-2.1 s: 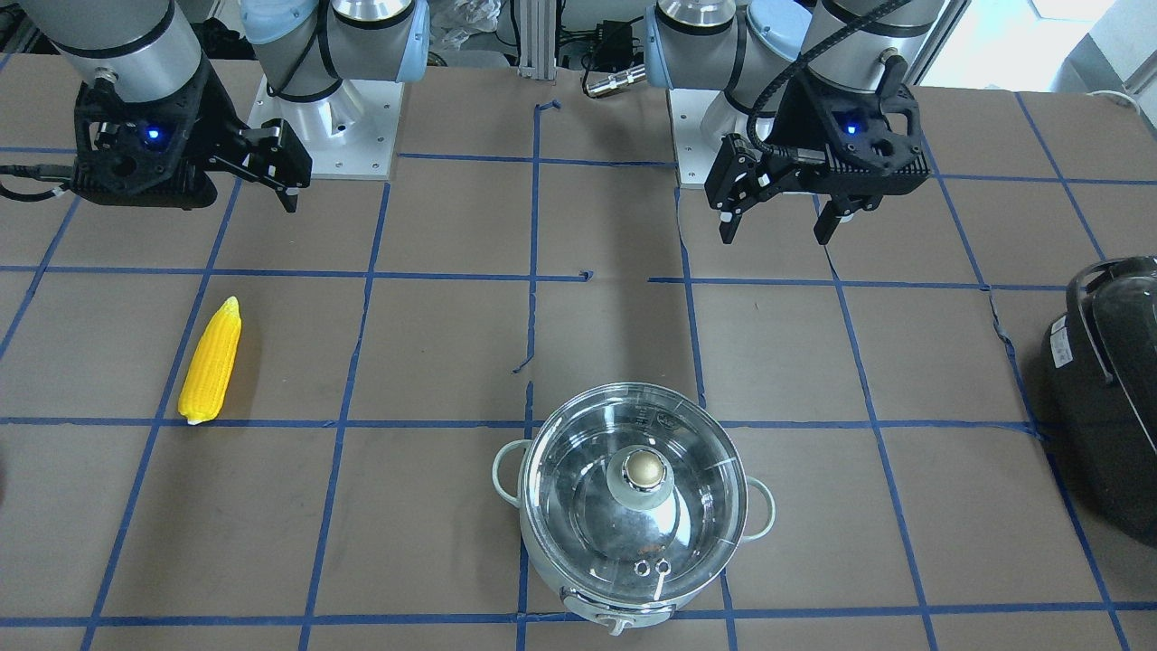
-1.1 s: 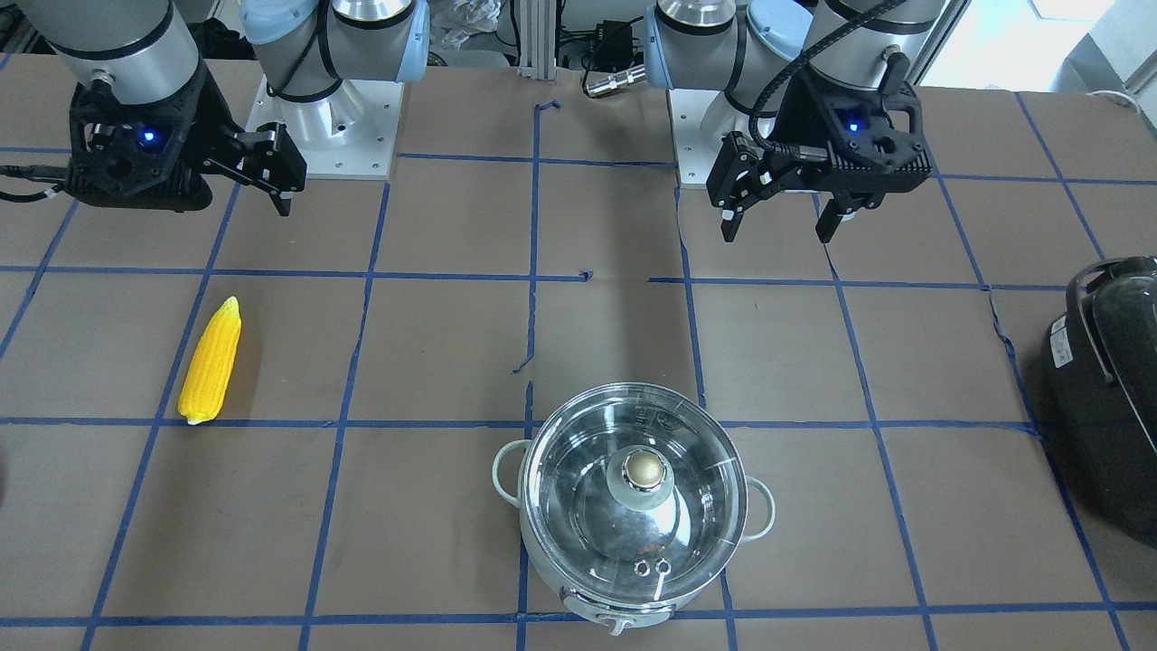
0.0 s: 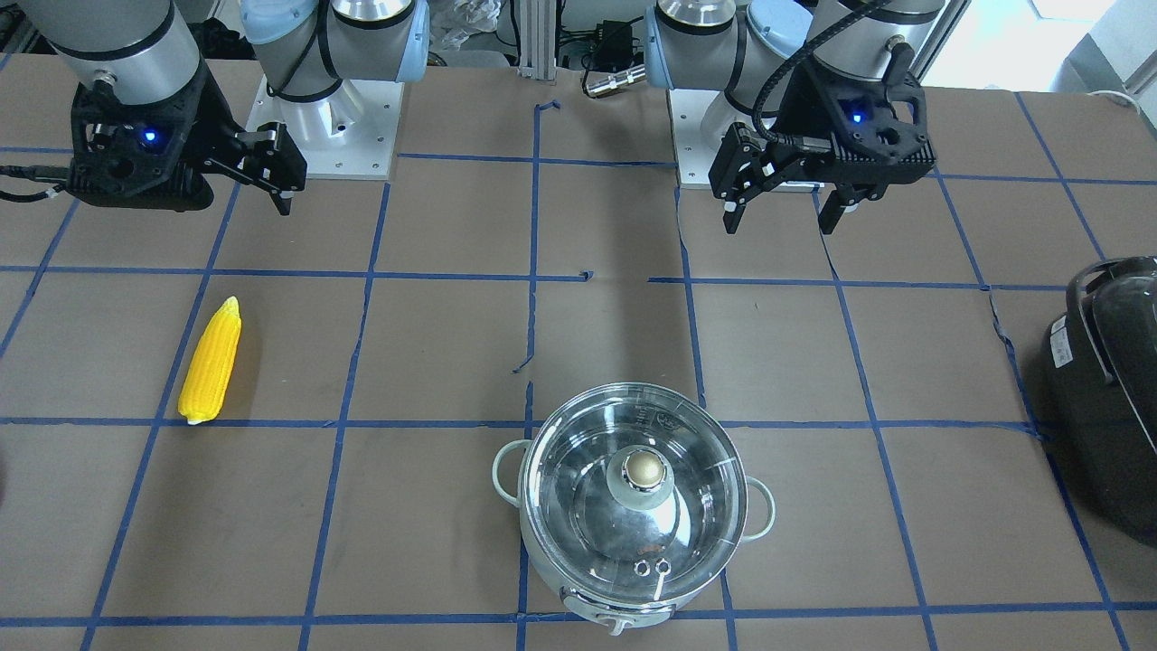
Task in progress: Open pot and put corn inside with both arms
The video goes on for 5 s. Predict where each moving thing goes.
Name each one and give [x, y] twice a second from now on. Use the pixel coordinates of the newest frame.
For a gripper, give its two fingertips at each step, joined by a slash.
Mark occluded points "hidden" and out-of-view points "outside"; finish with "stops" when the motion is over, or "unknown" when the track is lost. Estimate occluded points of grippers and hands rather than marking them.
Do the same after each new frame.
glass pot lid with knob: [636, 488] [636, 488] [636, 488] [636, 488] [636, 488] [636, 488] [636, 488] [636, 488] [644, 488] [658, 488] [743, 487]
robot's left gripper: [818, 230]/[731, 229] [819, 228]/[732, 227] [819, 237]/[733, 236] [809, 320]/[722, 320] [736, 427]/[650, 429] [694, 467]/[610, 470] [677, 477]/[613, 479] [675, 486]/[611, 488] [665, 491]/[612, 492] [667, 488]/[622, 487] [778, 486]/[731, 488]
robot's right gripper: [284, 207]/[189, 204] [280, 213]/[184, 210] [244, 238]/[150, 229] [224, 253]/[142, 239] [237, 276]/[160, 262] [244, 323]/[173, 309] [239, 357]/[169, 342] [238, 379]/[169, 370] [240, 377]/[174, 374] [232, 383]/[201, 382] [212, 395]/[176, 393]

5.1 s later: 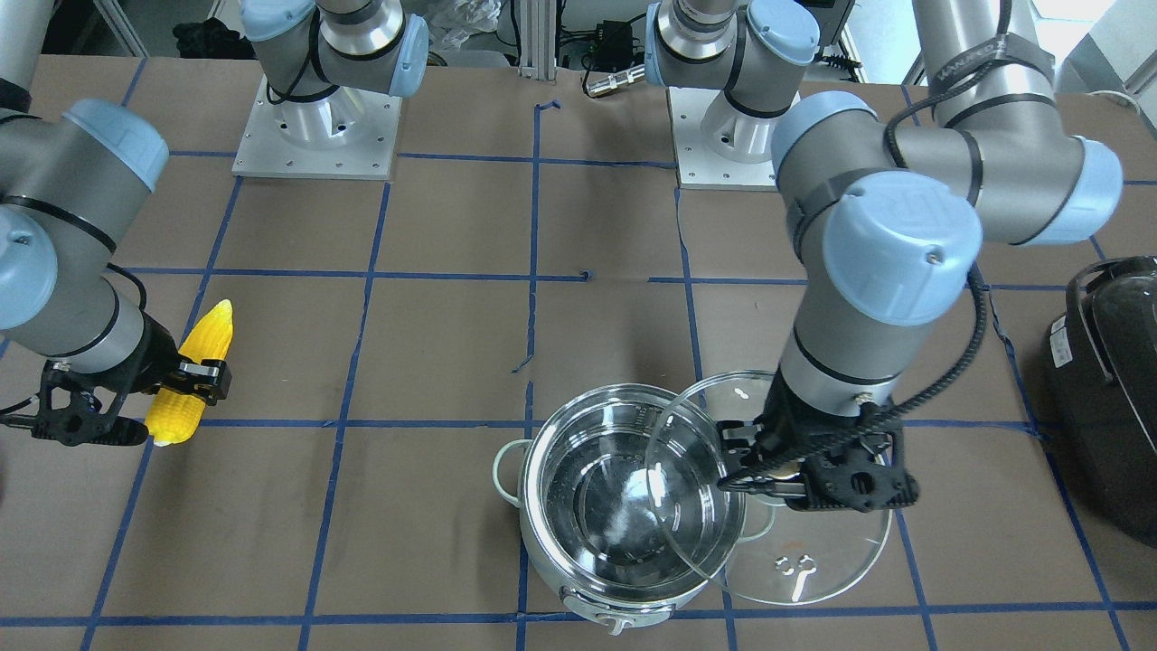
yellow corn cob: [192, 374] [331, 406] [471, 438] [567, 461] [622, 475] [645, 487] [643, 496] stops
glass pot lid with knob: [770, 486] [827, 462] [884, 437] [901, 427] [881, 431] [873, 433] stops
robot's left gripper: [814, 485]/[768, 487] [935, 463]/[895, 465] [943, 432]/[908, 432] [914, 431]/[882, 431] [903, 436]/[871, 434] [907, 438]/[869, 435] [937, 438]/[872, 433] [949, 417]/[878, 410] [908, 352]/[825, 351] [815, 281]/[725, 283] [791, 257]/[702, 257]
robot's right gripper: [221, 396]/[184, 392] [334, 397]/[303, 392] [512, 459]/[480, 452] [641, 490]/[610, 489] [655, 493]/[623, 498] [684, 475]/[601, 495] [645, 419]/[557, 438] [459, 357]/[363, 358] [338, 278]/[247, 273] [340, 233]/[255, 228] [330, 229]/[244, 223]

